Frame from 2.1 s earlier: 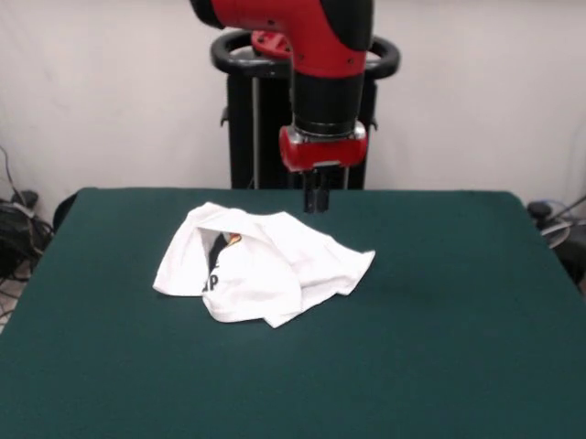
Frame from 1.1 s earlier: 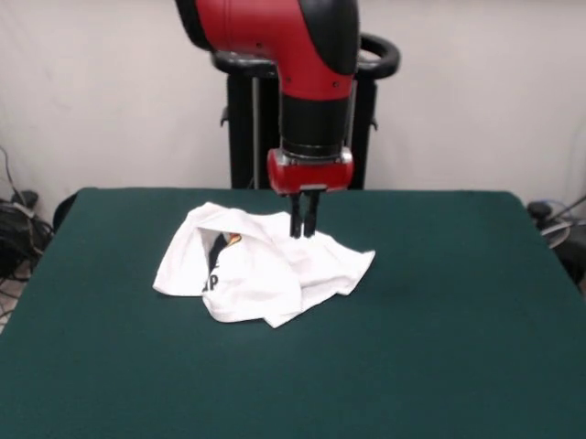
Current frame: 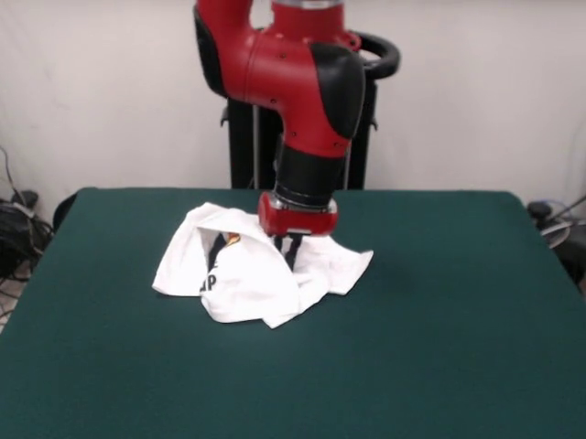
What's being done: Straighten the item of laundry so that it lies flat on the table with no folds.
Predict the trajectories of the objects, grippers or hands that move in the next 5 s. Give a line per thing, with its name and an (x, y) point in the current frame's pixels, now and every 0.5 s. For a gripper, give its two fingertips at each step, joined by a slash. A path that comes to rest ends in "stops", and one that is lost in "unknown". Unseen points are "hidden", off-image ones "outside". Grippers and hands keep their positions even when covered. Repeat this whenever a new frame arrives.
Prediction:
gripper: (285, 272)/(285, 272) (274, 250)/(274, 250) (295, 226)/(267, 225) (321, 247)/(294, 245) (313, 279)/(287, 277) (310, 274)/(284, 271) (264, 263)/(238, 258) (218, 271)/(191, 266) (210, 278)/(183, 275) (209, 280)/(182, 281) (209, 280)/(182, 283)

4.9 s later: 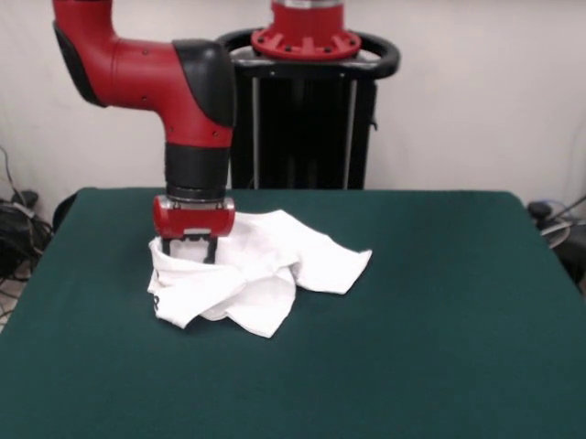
gripper: (209, 280)/(182, 283) (210, 281)/(182, 283) (210, 280)/(183, 283) (221, 273)/(192, 275) (257, 262)/(228, 265) (311, 273)/(284, 278) (295, 270)/(268, 272) (266, 250)/(237, 249) (230, 278)/(201, 275) (217, 306)/(190, 303) (214, 306)/(188, 305)

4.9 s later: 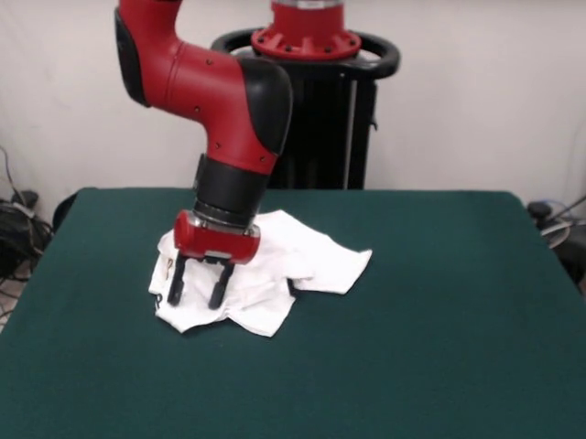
white printed T-shirt: (247, 269) (248, 268) (256, 258) (254, 232) (253, 202) (239, 202) (186, 233) (126, 240) (90, 158) (93, 74) (151, 119)
gripper: (214, 306)/(187, 304) (204, 307)/(204, 307) (230, 280)/(230, 280) (248, 191)/(248, 191) (255, 128)/(255, 128) (233, 138)/(233, 138) (172, 175)/(172, 175) (115, 161)/(115, 161) (62, 56)/(62, 56) outside outside

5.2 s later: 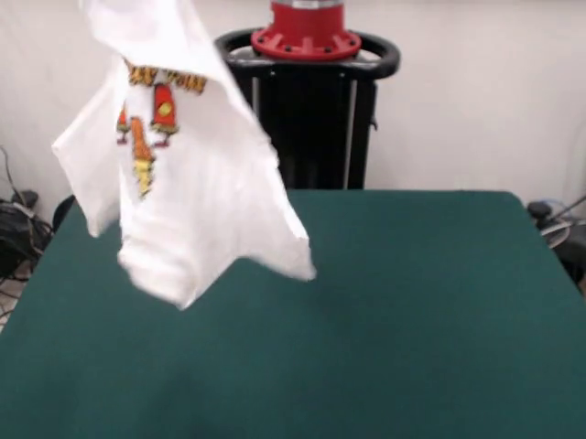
white printed T-shirt: (186, 157) (164, 174) (187, 252) (221, 294) (236, 295) (256, 290) (277, 246) stops
gripper: outside (146, 27)/(146, 27) (171, 119)/(171, 119) (210, 169)/(210, 169) (236, 202)/(236, 202) (291, 186)/(291, 186) (299, 151)/(299, 151) (309, 158)/(287, 147) (330, 137)/(310, 128) (323, 156)/(300, 147) (283, 208)/(258, 198)

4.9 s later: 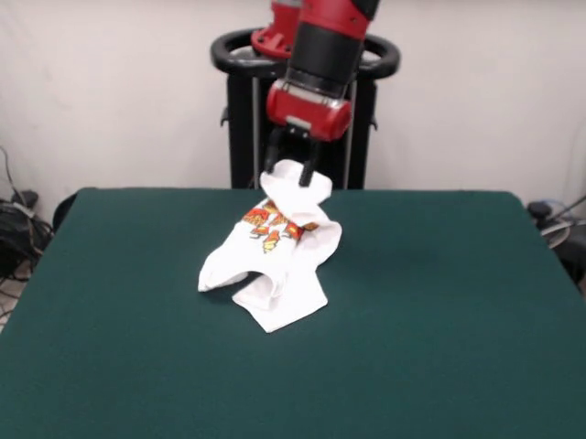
gripper: (298, 186)/(273, 176) (274, 233)/(248, 222) (295, 275)/(268, 266) (318, 299)/(292, 291) (317, 301)/(290, 292) (314, 290)/(287, 281) (321, 283)/(294, 274) (351, 308)/(323, 300) (353, 312)/(325, 304) (344, 311)/(316, 303) (334, 311)/(306, 302)

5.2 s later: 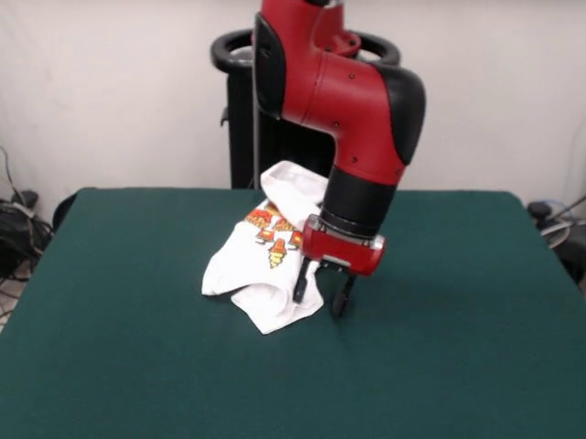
gripper: (333, 311)/(306, 302) (330, 314)/(317, 310) (326, 313)/(326, 313) (318, 307)/(315, 306) (279, 297)/(252, 288) (279, 298)/(252, 290) (278, 299)/(251, 293) (286, 299)/(258, 293) (338, 304)/(308, 300) (362, 302)/(333, 298) (365, 299)/(335, 295)

